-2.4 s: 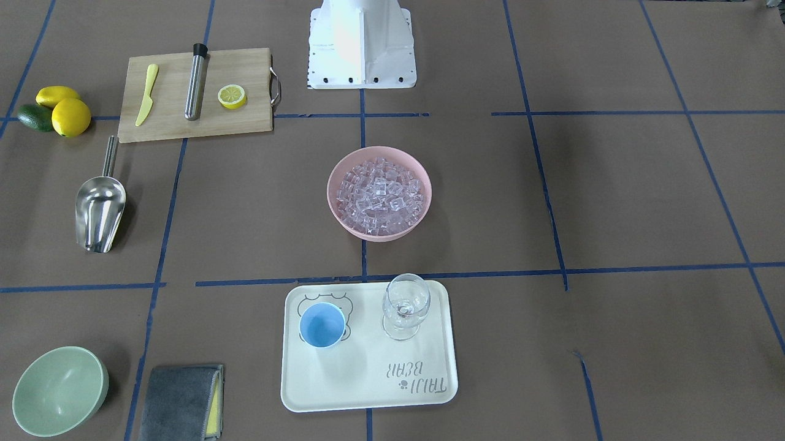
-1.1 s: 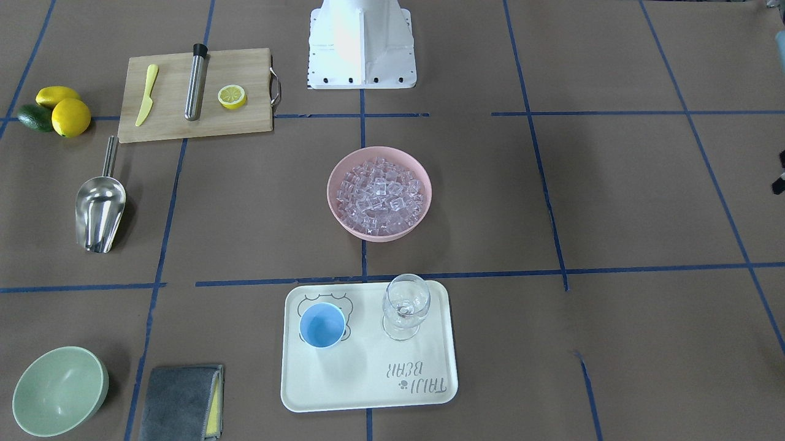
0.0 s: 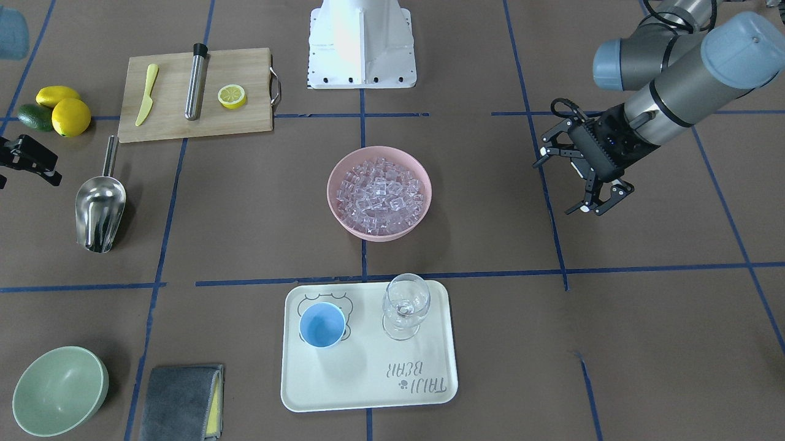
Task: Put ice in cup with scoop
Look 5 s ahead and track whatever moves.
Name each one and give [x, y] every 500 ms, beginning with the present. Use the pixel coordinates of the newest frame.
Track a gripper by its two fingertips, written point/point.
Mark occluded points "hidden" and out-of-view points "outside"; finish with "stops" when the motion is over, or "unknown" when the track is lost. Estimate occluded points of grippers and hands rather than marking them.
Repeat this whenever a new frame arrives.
metal scoop: [102, 205] [102, 205] [102, 205] [102, 205] [101, 205] [101, 204] [101, 204] [102, 203] [109, 200] [117, 196] [126, 191]
robot's left gripper: [569, 211]/[539, 169] [545, 208]/[521, 165] [525, 214]/[506, 174] [520, 217]/[502, 177] [521, 217]/[502, 178] [521, 217]/[503, 178] [520, 217]/[502, 177] [519, 216]/[501, 176] [518, 214]/[500, 174] stops
robot's right gripper: [56, 183]/[5, 186] [88, 157]/[43, 156] [118, 156]/[74, 153] [127, 162]/[85, 159] [123, 164]/[98, 162] [120, 164]/[104, 163] [121, 164]/[106, 163] [125, 164]/[115, 164] [127, 156]/[117, 156] [137, 153]/[125, 155] [119, 152]/[106, 156]

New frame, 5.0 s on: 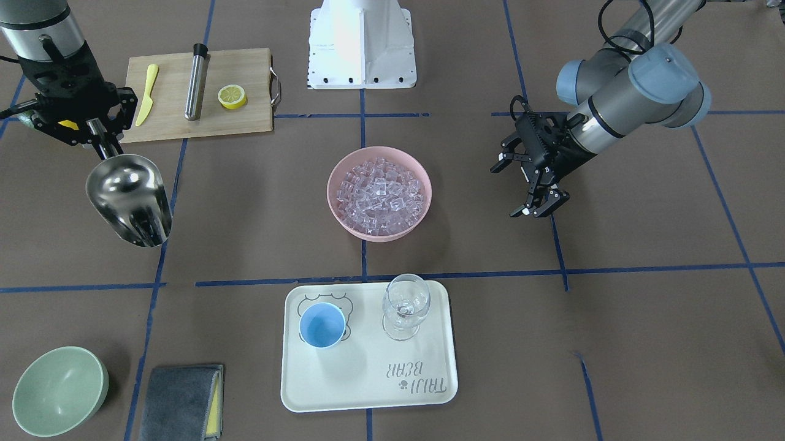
metal scoop: [126, 191] [157, 186] [187, 181] [216, 176] [240, 172] [263, 167] [283, 164] [297, 164] [311, 164] [318, 167] [328, 172]
robot's left gripper: [513, 214]/[495, 174] [494, 210]/[482, 171] [455, 211]/[446, 175] [447, 215]/[438, 180] [441, 216]/[432, 180] [437, 208]/[431, 171] [435, 207]/[428, 170] stops
robot's right gripper: [119, 152]/[106, 156] [131, 139]/[119, 146] [138, 146]/[128, 154] [157, 143]/[148, 151] [182, 138]/[175, 147] [198, 137]/[193, 146] [224, 136]/[220, 145] [255, 139]/[253, 148] [256, 143]/[255, 152] [268, 147]/[268, 155] [279, 152]/[280, 160]

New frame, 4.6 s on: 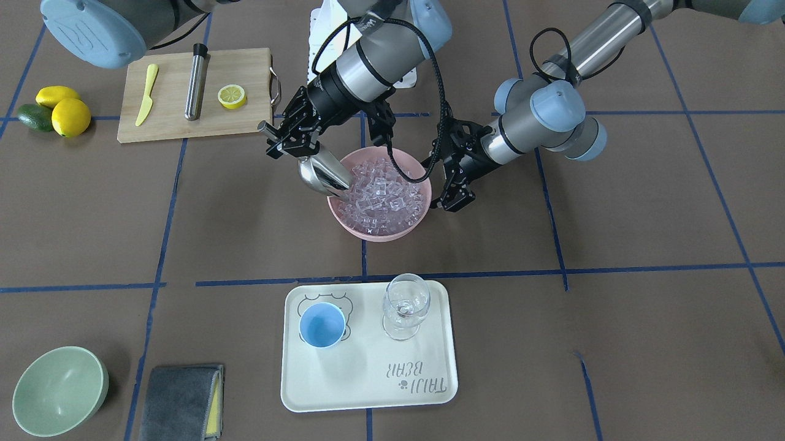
metal scoop: [319, 168] [330, 173] [339, 177] [340, 179] [342, 180] [345, 180] [348, 181] [351, 181] [352, 182] stops
scoopful of clear ice cubes: [373, 190] [374, 190] [376, 190] [378, 190] [379, 189] [381, 188] [384, 186] stops
robot's right gripper: [270, 147]/[270, 156] [281, 153]/[281, 162] [285, 165]/[285, 173] [283, 171]/[283, 179] [289, 176]/[289, 183] [287, 177]/[287, 185] [293, 182]/[293, 189] [298, 183]/[298, 190] [299, 186]/[298, 193] [300, 186]/[299, 193] [306, 185]/[305, 193]

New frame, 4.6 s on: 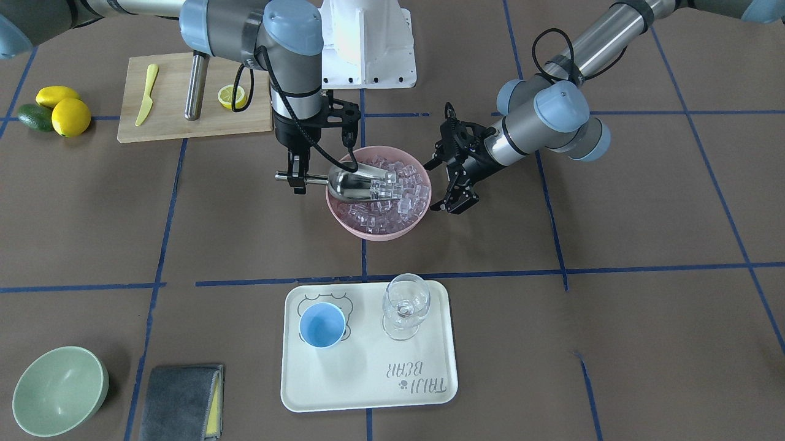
metal scoop: [353, 183] [358, 178] [363, 173] [342, 170] [320, 167] [297, 180] [273, 200] [243, 219] [249, 239] [261, 261] [273, 276]
scoopful of clear ice cubes: [385, 186] [388, 182] [391, 178] [354, 176] [317, 174] [289, 185] [266, 201] [239, 216] [244, 234] [257, 254] [269, 269]
robot's left gripper: [433, 209]/[427, 171] [435, 210]/[428, 172] [436, 210]/[429, 173] [442, 214]/[434, 176] [463, 221]/[451, 182] [543, 240]/[519, 202] [635, 251]/[597, 215] [705, 239]/[655, 208] [749, 227]/[695, 201] stops
robot's right gripper: [301, 186]/[300, 193] [306, 185]/[305, 193] [305, 180]/[303, 188] [283, 179]/[280, 188] [263, 176]/[259, 186] [254, 173]/[247, 184] [240, 177]/[230, 187] [212, 176]/[201, 184] [220, 205]/[208, 212] [230, 223]/[218, 229] [249, 217]/[237, 223]

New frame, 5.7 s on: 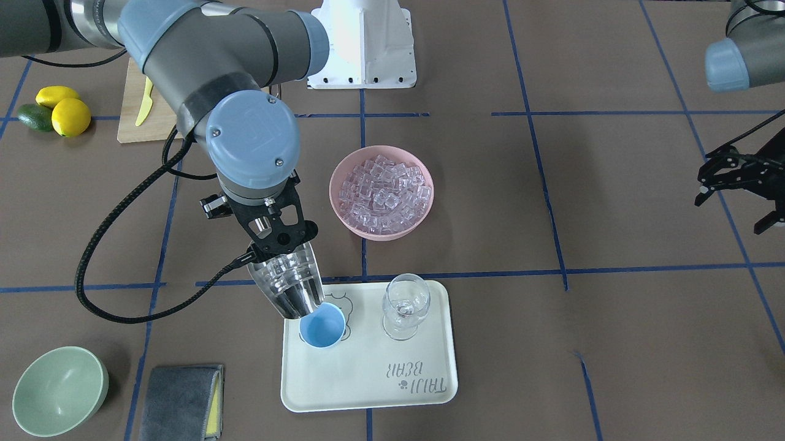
metal scoop: [285, 272] [285, 271] [286, 269] [286, 268] [255, 261] [220, 253] [184, 245] [118, 231] [51, 216] [69, 204] [87, 203]
scoopful of clear ice cubes: [283, 269] [290, 282] [298, 295] [310, 313] [317, 319] [323, 323] [329, 327] stops
robot's right gripper: [257, 201]/[245, 206] [262, 200]/[250, 205] [261, 195]/[248, 199] [262, 194]/[249, 198] [270, 195]/[258, 199] [263, 187]/[251, 192] [169, 176]/[155, 180] [48, 169]/[32, 170] [69, 155]/[54, 154] [92, 156]/[80, 155] [116, 154]/[105, 153]

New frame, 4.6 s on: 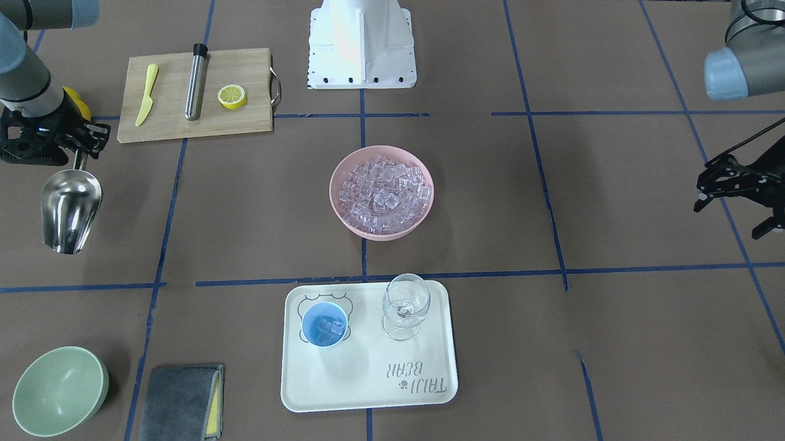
metal scoop: [72, 202] [90, 203] [108, 205] [110, 205] stops
robot's left gripper: [751, 233]/[698, 209] [752, 235]/[699, 211] [752, 237]/[699, 213] [752, 240]/[699, 216] [753, 240]/[700, 217] [767, 235]/[713, 214] outside/[762, 204] outside outside stops
robot's right gripper: [97, 155]/[85, 154] [118, 154]/[107, 153] [126, 162]/[115, 162] [135, 162]/[115, 162] [131, 165]/[83, 163] [40, 180]/outside outside outside outside stops

